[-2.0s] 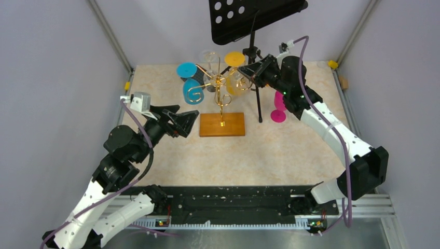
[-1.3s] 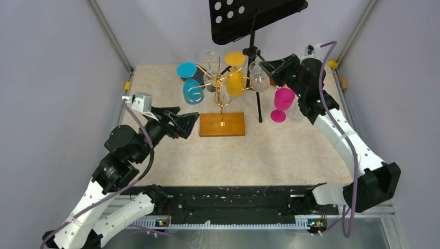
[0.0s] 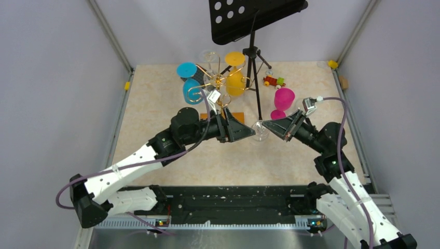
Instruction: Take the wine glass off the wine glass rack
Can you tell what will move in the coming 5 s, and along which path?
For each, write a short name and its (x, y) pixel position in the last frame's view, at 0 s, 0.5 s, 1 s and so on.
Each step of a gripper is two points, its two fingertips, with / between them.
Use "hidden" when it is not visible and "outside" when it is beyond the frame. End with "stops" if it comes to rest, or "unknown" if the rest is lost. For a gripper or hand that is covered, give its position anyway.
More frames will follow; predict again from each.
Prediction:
clear wine glass: (260, 131) (256, 129) (253, 128) (243, 121) (248, 112) (251, 107) (250, 108) (250, 109) (265, 94) (283, 82) (305, 91)
robot's left gripper: (246, 132)/(255, 132) (255, 133)/(257, 132) (257, 134)/(257, 134) (245, 127)/(245, 127) (245, 118)/(245, 118) (241, 110)/(241, 110) (235, 113)/(235, 113) (232, 115)/(232, 115) (243, 109)/(231, 113) (240, 111)/(239, 116) (231, 112)/(235, 120)
robot's right gripper: (263, 122)/(263, 122) (258, 125)/(258, 125) (258, 123)/(257, 124) (277, 113)/(277, 113) (272, 112)/(270, 110) (273, 121)/(263, 111) (271, 120)/(265, 112) (265, 116)/(264, 115) (276, 120)/(276, 119) (285, 87)/(285, 87) (301, 93)/(302, 93)

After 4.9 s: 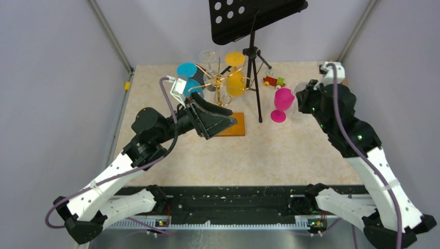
clear wine glass: (305, 91) hidden (319, 111) stops
robot's left gripper: (233, 111)/(236, 119) (216, 113)/(225, 123) (201, 116)/(212, 127) (199, 117)/(211, 127) (187, 112)/(202, 120) (180, 106)/(199, 107) (170, 83)/(189, 77) (164, 83)/(181, 75) (170, 74)/(178, 69) (177, 71)/(181, 66) (179, 72)/(180, 71)
robot's right gripper: (300, 92)/(301, 93) (320, 91)/(320, 92) (318, 102)/(319, 103) (315, 108)/(316, 109) (314, 107)/(319, 109) (319, 94)/(324, 97) (311, 101)/(316, 104) (309, 106)/(314, 109) (306, 108)/(310, 111) (305, 108)/(308, 111) (303, 109)/(307, 112)

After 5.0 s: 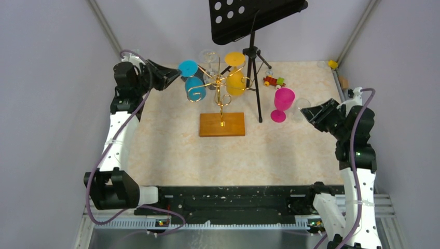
blue wine glass: (193, 82) (193, 83) (189, 80) (189, 75) (193, 76) (199, 78) (195, 82) (180, 92) (188, 95) (199, 94) (248, 92)
robot's left gripper: (179, 72)/(180, 71) (181, 72)/(182, 68) (180, 68)/(180, 68) (179, 65)/(179, 65) (184, 65)/(184, 65) (191, 67)/(191, 67) (188, 74)/(188, 74) (178, 85)/(178, 85) (177, 92)/(177, 92) (178, 92)/(178, 92) (224, 83)/(224, 83)
robot's right gripper: (303, 109)/(307, 112) (303, 109)/(307, 112) (303, 110)/(306, 112) (302, 110)/(306, 112) (302, 111)/(305, 113) (301, 111)/(304, 113) (299, 110)/(305, 114) (292, 111)/(301, 114) (287, 121)/(292, 116) (292, 117)/(294, 109) (303, 107)/(301, 96)

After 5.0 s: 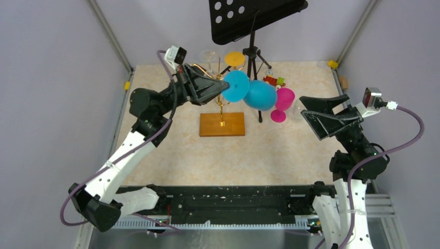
blue wine glass: (252, 92) (263, 94) (274, 96) (283, 96) (299, 85) (331, 81) (349, 92) (340, 116) (329, 126) stops
robot's left gripper: (228, 83)/(228, 83) (236, 82)/(236, 82) (246, 84)/(246, 84) (250, 86)/(241, 84) (246, 94)/(237, 98) (233, 104)/(243, 110) (217, 103)/(231, 111) (217, 103)/(231, 110) (213, 101)/(227, 106) stops
robot's right gripper: (304, 108)/(302, 96) (304, 110)/(301, 98) (297, 111)/(290, 99) (300, 114)/(299, 113) (311, 90)/(311, 89) (335, 82)/(335, 83) (349, 91)/(350, 91) (336, 116)/(337, 116) (320, 120)/(321, 120) (319, 122)/(321, 123) (317, 124)/(322, 124)

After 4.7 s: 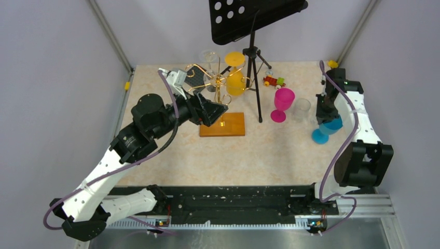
yellow wine glass: (235, 76) (235, 76) (235, 76) (235, 76) (235, 76) (235, 76) (235, 76) (237, 75) (240, 73) (242, 71) (243, 68)
robot's left gripper: (212, 101)/(227, 106) (210, 101)/(225, 106) (199, 87)/(217, 89) (199, 86)/(219, 89) (197, 91)/(216, 95) (196, 93)/(214, 97) (194, 93)/(213, 97) (192, 94)/(211, 98) stops
robot's right gripper: (319, 123)/(321, 123) (320, 123)/(326, 123) (311, 105)/(322, 106) (278, 78)/(283, 81) (246, 59)/(249, 62) (242, 56)/(247, 60) (242, 56)/(246, 60) (239, 56)/(241, 58) (234, 56)/(236, 59) (235, 58)/(235, 58) (241, 54)/(241, 55)

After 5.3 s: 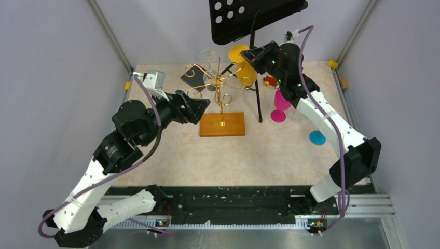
yellow wine glass: (244, 66) (240, 71) (232, 68) (236, 61) (255, 60) (269, 83) (265, 117) (260, 131) (258, 136) (257, 132) (257, 110)
robot's left gripper: (190, 96)/(208, 100) (190, 97)/(209, 100) (189, 96)/(208, 100) (189, 97)/(208, 100) (190, 97)/(208, 101) (204, 105)/(219, 112) (237, 125)/(244, 128) (254, 131)/(258, 128) (258, 132)/(258, 132) (259, 136)/(259, 136) (257, 113)/(257, 113)
robot's right gripper: (243, 53)/(243, 53) (239, 58)/(239, 59) (231, 56)/(231, 56) (234, 49)/(234, 49) (252, 49)/(252, 49) (269, 72)/(269, 73) (267, 111)/(267, 111) (263, 128)/(263, 128) (261, 133)/(261, 133) (263, 129)/(266, 130) (294, 122)/(297, 120)

